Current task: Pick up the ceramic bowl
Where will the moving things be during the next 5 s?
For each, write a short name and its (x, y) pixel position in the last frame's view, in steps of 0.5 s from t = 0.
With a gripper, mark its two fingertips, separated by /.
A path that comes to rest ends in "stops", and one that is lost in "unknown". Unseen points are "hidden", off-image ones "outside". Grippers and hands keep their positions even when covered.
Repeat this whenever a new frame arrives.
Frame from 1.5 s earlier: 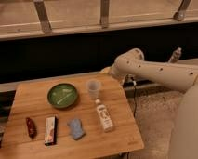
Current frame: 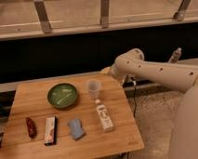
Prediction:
robot's right gripper: (102, 74)/(120, 83) (102, 74)/(120, 83) (102, 74)/(119, 82) (88, 67)/(107, 74) (71, 67)/(91, 70) (74, 68)/(93, 72) (76, 74)/(95, 75) (67, 71)/(87, 68) (63, 77)/(82, 73) (62, 78)/(81, 74) (62, 82)/(79, 79)

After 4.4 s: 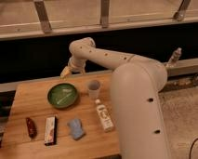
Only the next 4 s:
green ceramic bowl: (63, 96) (63, 96) (63, 96) (63, 96) (63, 96) (63, 96) (61, 94) (60, 91) (58, 88)
robot's right gripper: (63, 78)/(81, 74) (62, 81)/(80, 78) (63, 86)/(80, 84) (65, 90)/(81, 88) (64, 91)/(80, 90) (67, 92)/(79, 91) (71, 92)/(74, 92) (70, 90)/(71, 90) (70, 84)/(71, 84)

